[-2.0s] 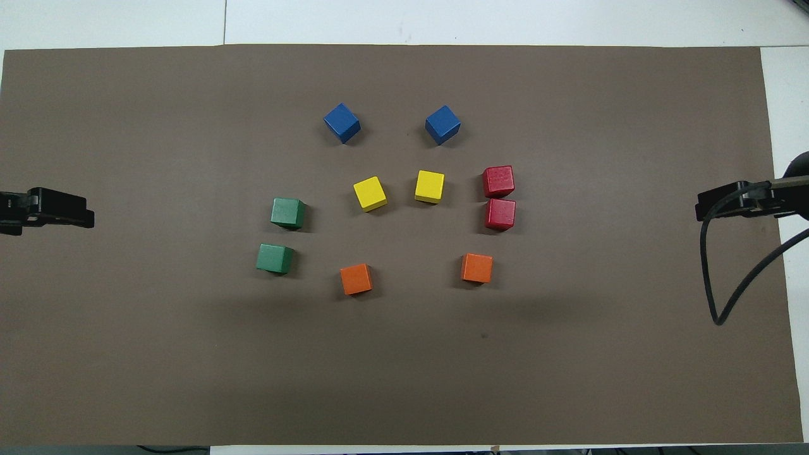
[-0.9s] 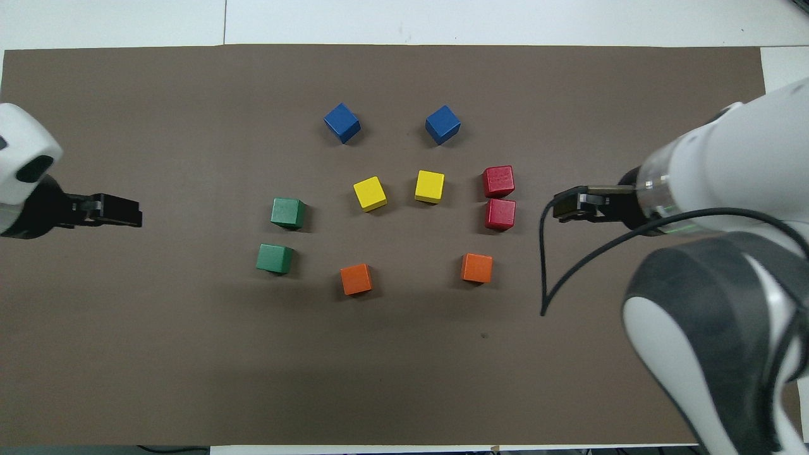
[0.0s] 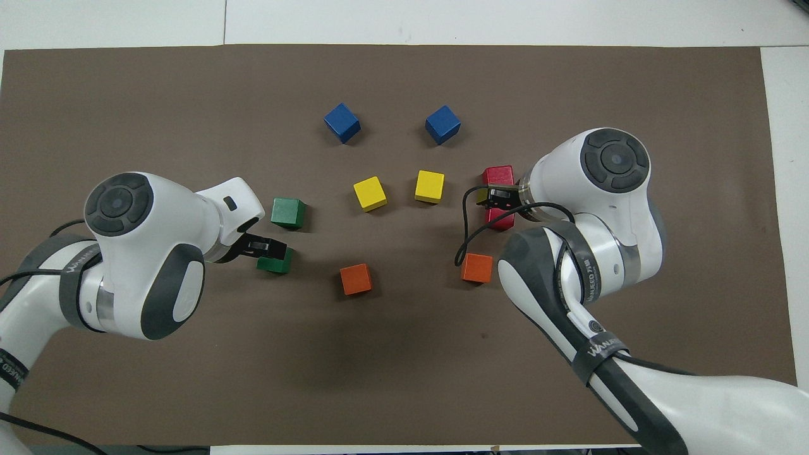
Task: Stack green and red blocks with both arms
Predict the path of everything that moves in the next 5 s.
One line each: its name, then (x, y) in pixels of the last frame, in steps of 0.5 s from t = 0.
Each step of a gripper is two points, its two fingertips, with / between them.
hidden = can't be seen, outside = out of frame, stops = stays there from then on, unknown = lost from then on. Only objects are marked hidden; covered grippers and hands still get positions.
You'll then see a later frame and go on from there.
green block: (274, 259) (274, 259) (277, 260) (278, 261) (228, 254) (107, 260) (100, 261) (105, 262) stops
red block: (501, 215) (501, 215) (509, 208) (557, 180) (640, 177) (641, 192) (639, 195) (637, 196) (635, 197) (635, 197) hidden
robot's left gripper: (273, 249)/(227, 242) (286, 253)/(241, 245) (296, 258)/(253, 250) (294, 259)/(270, 253) (250, 251)/(223, 247) (115, 257)/(88, 255) (124, 262)/(99, 261) (123, 261)/(98, 260) (108, 229)/(58, 222) (238, 188)/(186, 188) (295, 196)/(251, 193)
robot's right gripper: (537, 211)/(490, 203) (528, 220)/(484, 213) (509, 221)/(483, 217) (584, 178)/(555, 177) (655, 181)/(629, 185) (654, 197)/(629, 201) (648, 204)/(624, 208) (647, 201)/(623, 206) (662, 195)/(619, 203) (629, 171)/(575, 174) (572, 164)/(522, 164)

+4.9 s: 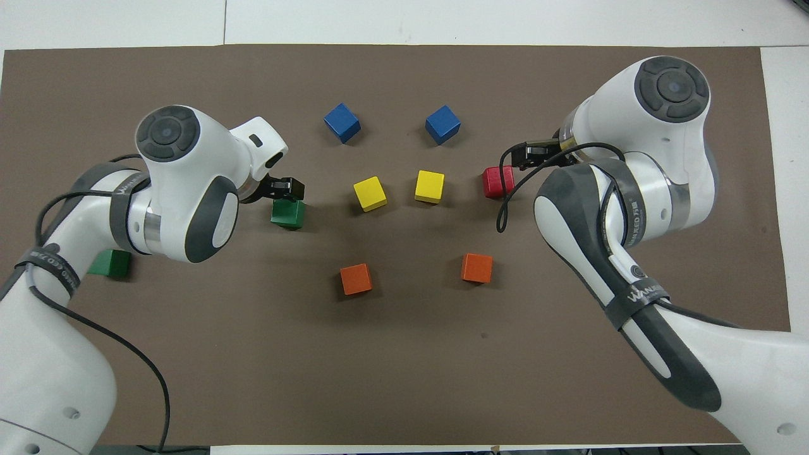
green block: (288, 214) (288, 214) (277, 216) (191, 218) (87, 235) (84, 249) (87, 254) stops
red block: (498, 181) (498, 181) (498, 181) (499, 183) (575, 165) (651, 175) (659, 185) (654, 186) stops
robot's left gripper: (291, 193)/(246, 191) (301, 203)/(258, 200) (294, 211)/(269, 210) (225, 208)/(197, 208) (96, 233)/(68, 229) (105, 246)/(80, 241) (104, 251)/(79, 246) (104, 253)/(79, 247) (110, 259)/(68, 249) (65, 219)/(12, 213) (66, 182)/(2, 191)
robot's right gripper: (574, 164)/(524, 164) (547, 171)/(501, 168) (527, 174)/(483, 173) (514, 185)/(475, 186) (575, 168)/(546, 172) (687, 178)/(659, 185) (672, 192)/(646, 200) (669, 192)/(643, 199) stops

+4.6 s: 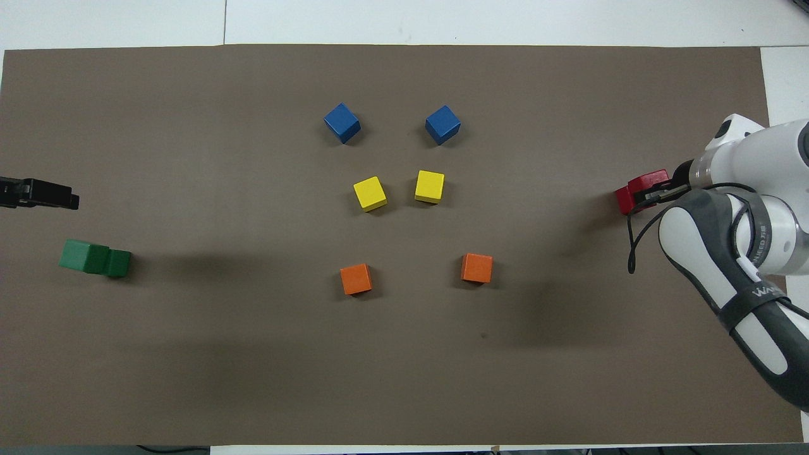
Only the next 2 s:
robot's left gripper: (69, 202)/(11, 201) (60, 185)/outside (69, 217)/outside (70, 227)/outside (71, 227)/(0, 238)

